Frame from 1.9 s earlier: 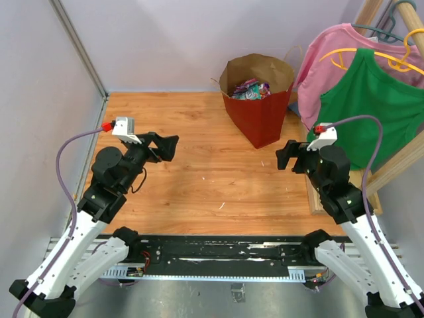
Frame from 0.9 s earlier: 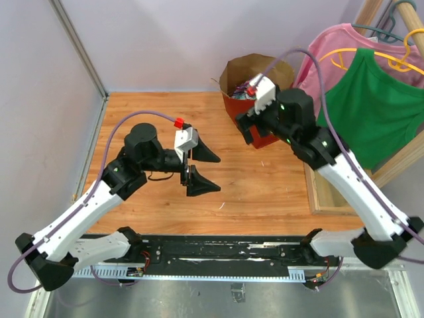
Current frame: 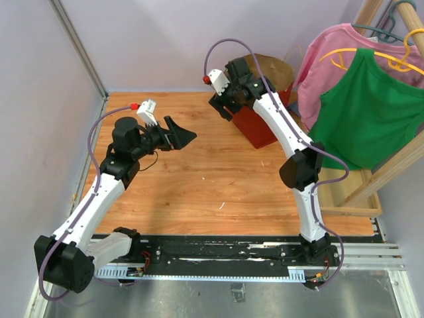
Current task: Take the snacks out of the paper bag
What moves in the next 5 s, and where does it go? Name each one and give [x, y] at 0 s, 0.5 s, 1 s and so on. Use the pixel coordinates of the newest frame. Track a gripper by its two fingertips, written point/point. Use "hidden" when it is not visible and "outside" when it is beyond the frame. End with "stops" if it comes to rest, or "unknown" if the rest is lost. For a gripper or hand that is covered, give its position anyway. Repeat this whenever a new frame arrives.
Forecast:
red paper bag: [256, 99] [258, 98] [239, 127] [221, 157] [211, 172] [215, 163] [220, 140] [234, 116] [239, 112] stops
teal snack packet: hidden hidden hidden hidden [177, 204] [191, 197] [198, 174] [215, 145] [220, 137] stops
orange snack packet: hidden hidden hidden hidden hidden hidden [214, 156] hidden [238, 126] stops
robot's left gripper: [180, 135]/[195, 134] [157, 135]/[170, 128] [133, 140]/[146, 128] [131, 152]/[145, 140] [142, 171]/[155, 159] [165, 176]/[176, 165] [180, 136]/[192, 124] [203, 106]/[215, 95] [167, 114]/[183, 105] [166, 175]/[182, 169] [169, 177]/[185, 171]
robot's right gripper: [222, 118]/[231, 104] [225, 112]/[225, 112] [206, 156]/[206, 155] [206, 225]/[213, 202] [195, 214]/[209, 191] [202, 192]/[219, 174] [206, 158]/[225, 146] [221, 128]/[240, 120] [227, 161]/[246, 148] [254, 193]/[275, 185] [257, 198]/[279, 192]

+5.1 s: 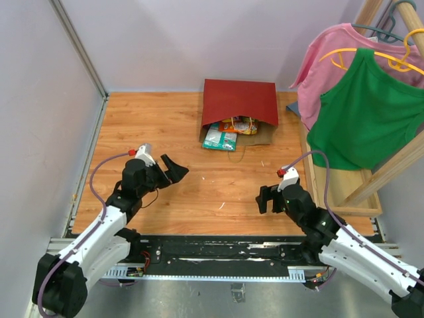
teal snack packet: [220, 137] [220, 137] [220, 137] [220, 137] [220, 137] [220, 137] [220, 139] [216, 145] [199, 154] [150, 157] [133, 168]
robot's left gripper: [173, 175]/[188, 169] [197, 176]/[210, 170] [214, 170]/[224, 160] [212, 163]/[219, 155] [212, 157]/[218, 150] [217, 151]/[221, 146] [218, 147]/[218, 146] [214, 148]/[214, 148] [200, 157]/[200, 157] [150, 152]/[150, 152] [128, 155]/[128, 155]
robot's right gripper: [257, 197]/[279, 192] [257, 197]/[280, 192] [254, 194]/[276, 189] [250, 188]/[270, 181] [249, 191]/[267, 184] [251, 190]/[269, 184] [252, 194]/[271, 188] [253, 195]/[271, 188] [253, 195]/[271, 189] [253, 199]/[270, 192] [253, 200]/[271, 194]

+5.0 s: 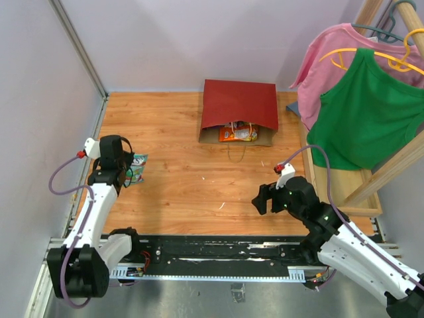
teal snack packet: [132, 168] [126, 165] [127, 158] [133, 150] [138, 143] [138, 143] [138, 143] [138, 142] [142, 134] [146, 122] [158, 109]
robot's left gripper: [127, 155]/[127, 155] [119, 150]/[119, 150] [122, 144]/[122, 144] [130, 134]/[130, 134] [132, 132]/[135, 113] [113, 144]/[118, 134] [127, 169]/[127, 169] [136, 169]/[136, 169] [133, 150]/[133, 150] [132, 137]/[132, 137] [149, 119]/[149, 119]
robot's right gripper: [253, 201]/[271, 194] [253, 203]/[271, 196] [254, 204]/[272, 197] [253, 204]/[272, 197] [251, 206]/[271, 198] [247, 208]/[266, 200] [243, 210]/[262, 201] [242, 210]/[260, 201] [241, 205]/[259, 196] [242, 207]/[260, 198] [239, 208]/[258, 199]

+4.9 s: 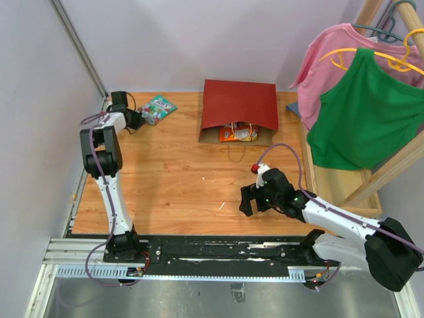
teal snack packet: [157, 110] [166, 104] stops
robot's left gripper: [144, 122]/[144, 122] [164, 120]/[164, 120] [207, 114]/[219, 112] [213, 176]/[229, 174] [215, 161]/[226, 156] [221, 149]/[225, 146] [220, 150]/[223, 147] [221, 143]/[224, 140] [221, 141]/[223, 138] stops
robot's right gripper: [240, 208]/[258, 200] [238, 206]/[256, 198] [245, 196]/[264, 188] [249, 203]/[269, 198] [251, 204]/[271, 198] [252, 205]/[271, 198] [249, 205]/[269, 198] stops

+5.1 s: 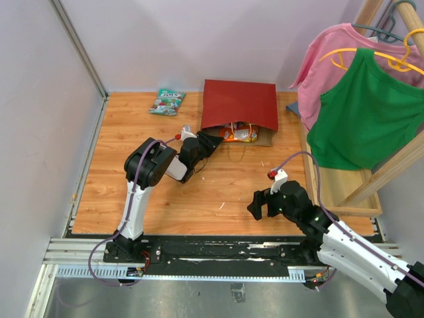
orange snack packet: [238, 133] [238, 133] [238, 133] [238, 133] [240, 133] [241, 134] [225, 141] [173, 159] [134, 167] [124, 165] [122, 164]
robot's left gripper: [219, 142]/[222, 138] [218, 143]/[221, 138] [217, 144]/[221, 139] [219, 141]/[222, 137] [222, 139]/[222, 139] [221, 135]/[221, 135] [217, 128]/[217, 128] [165, 135]/[165, 135] [112, 141]/[112, 141] [97, 133]/[98, 132] [102, 189]/[109, 169]

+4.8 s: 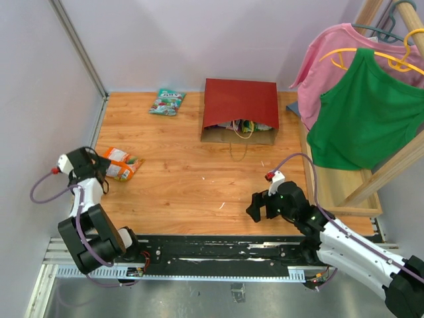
orange snack packet: [122, 164] [122, 164] [122, 163] [124, 162] hidden hidden [126, 150] [132, 142] [133, 148] [136, 153] [136, 152]
robot's left gripper: [97, 184]/[105, 163] [102, 189]/[108, 170] [103, 178]/[107, 165] [108, 166]/[108, 166] [78, 151]/[78, 151] [106, 149]/[106, 149] [120, 142]/[120, 142] [129, 138]/[129, 138] [137, 131]/[156, 131] [132, 136]/[152, 127] [128, 168]/[142, 154]
robot's right gripper: [247, 210]/[265, 202] [245, 214]/[262, 205] [245, 214]/[262, 205] [245, 214]/[262, 205] [244, 213]/[261, 205] [244, 213]/[261, 204] [245, 214]/[262, 205] [245, 216]/[261, 207] stops

